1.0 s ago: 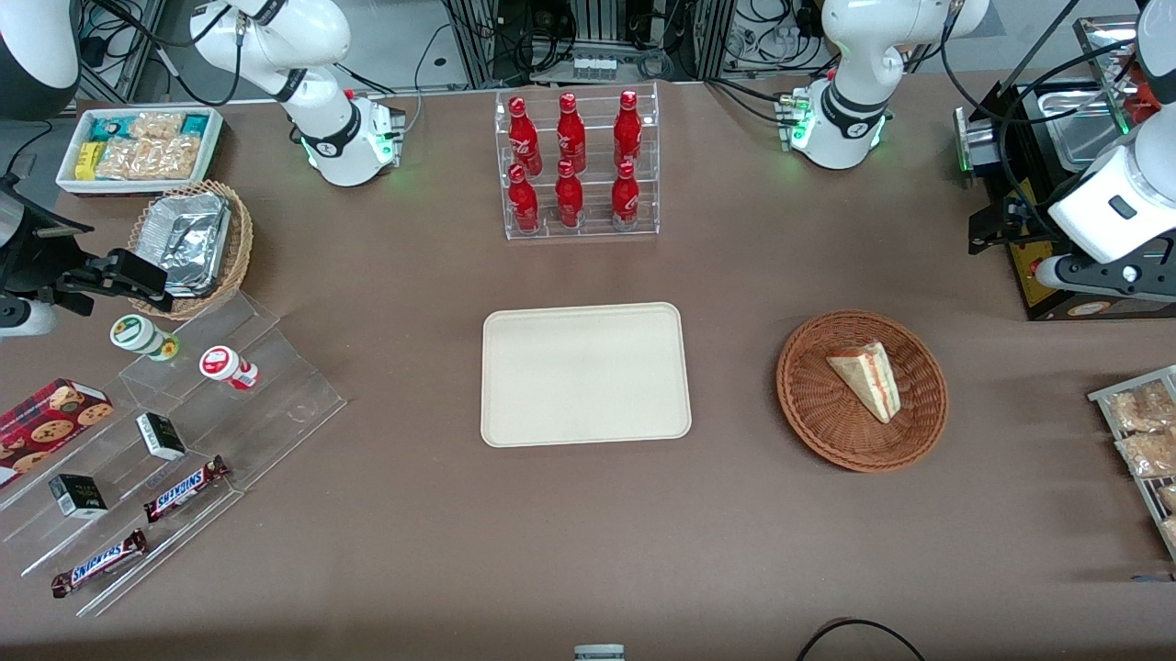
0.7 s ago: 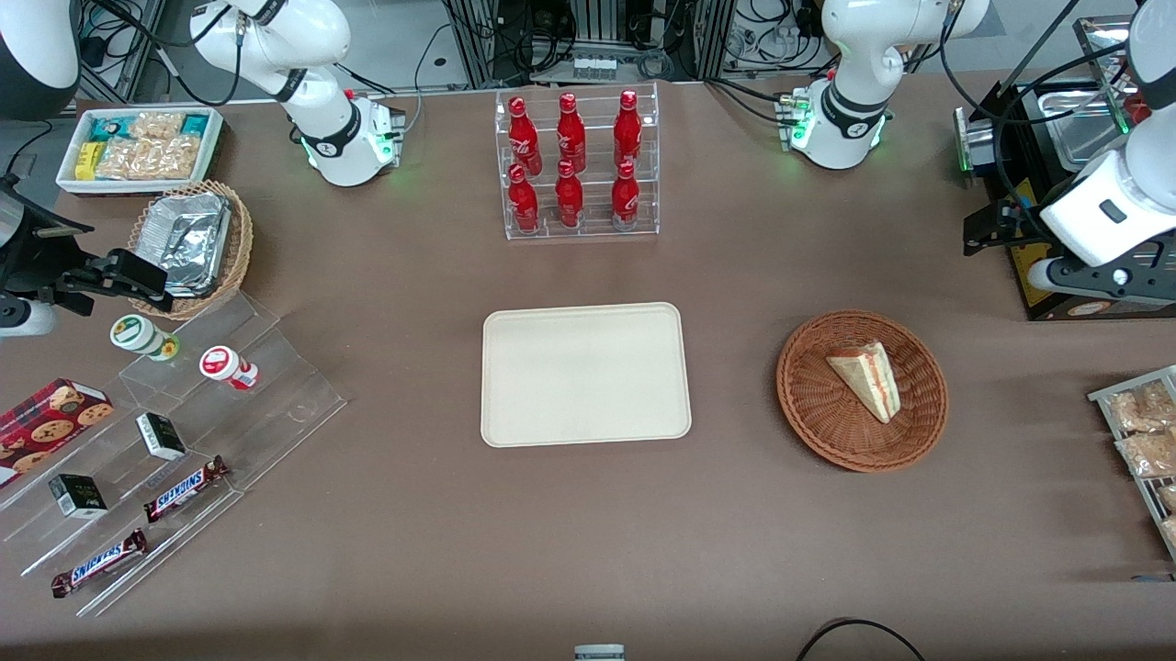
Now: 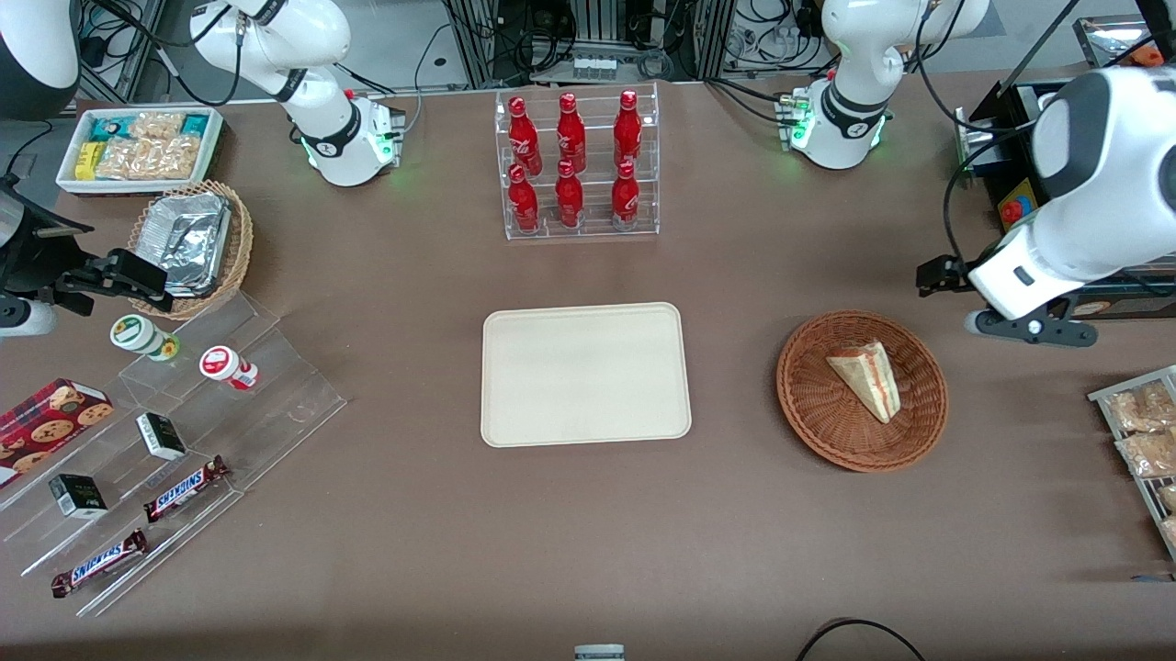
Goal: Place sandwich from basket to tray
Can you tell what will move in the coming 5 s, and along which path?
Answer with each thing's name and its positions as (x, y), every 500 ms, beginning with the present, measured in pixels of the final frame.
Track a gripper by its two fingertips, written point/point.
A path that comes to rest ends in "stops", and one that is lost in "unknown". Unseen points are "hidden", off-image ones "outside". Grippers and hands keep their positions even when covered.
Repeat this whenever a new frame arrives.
wrapped triangular sandwich: (867, 378) (867, 378) (867, 378) (867, 378) (867, 378) (867, 378) (867, 378) (851, 373) (827, 366) (777, 362) (679, 365)
gripper: (927, 289)/(994, 297) (902, 306)/(963, 314) (891, 318)/(948, 314) (874, 345)/(921, 324) (859, 361)/(904, 339) (854, 370)/(894, 345) (852, 370)/(883, 351) (861, 364)/(874, 357) (852, 334)/(861, 331) (773, 324)/(782, 323) (673, 335)/(682, 334)

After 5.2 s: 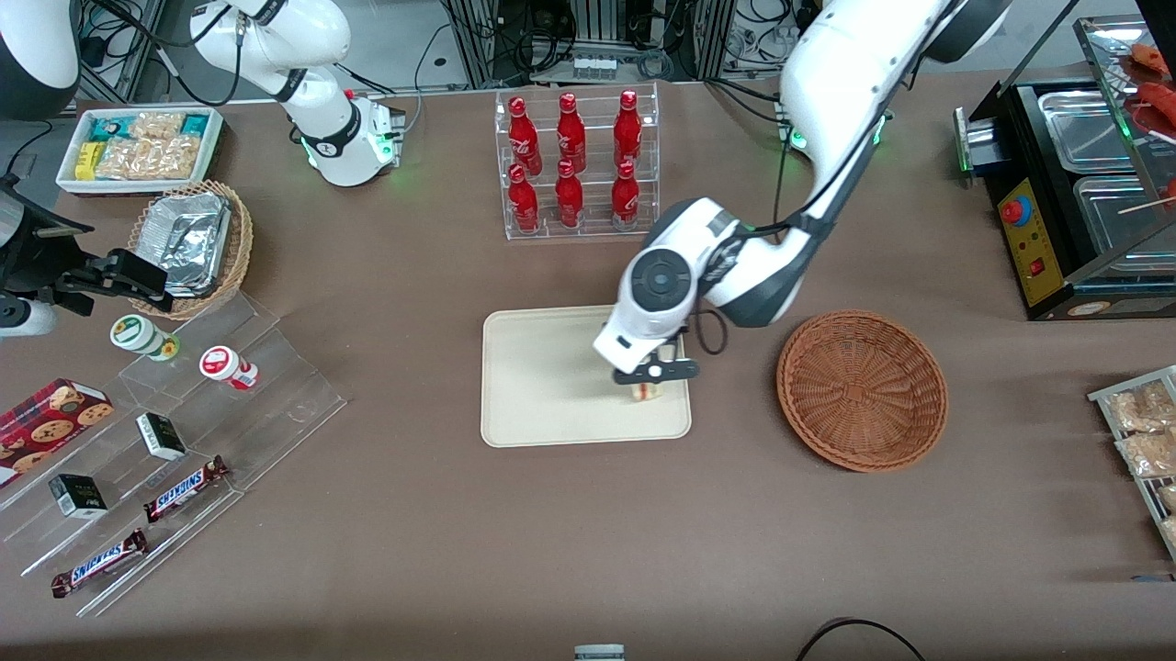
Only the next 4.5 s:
wrapped triangular sandwich: (641, 365) (598, 370) stops
gripper: (640, 338)/(648, 337) (593, 346)/(601, 345) (589, 348)/(597, 347) (572, 355)/(608, 347) (566, 349)/(616, 339) (600, 338)/(656, 332) (701, 345)/(762, 340) (805, 321)/(870, 322) (872, 287)/(941, 291) (949, 245)/(1020, 250)

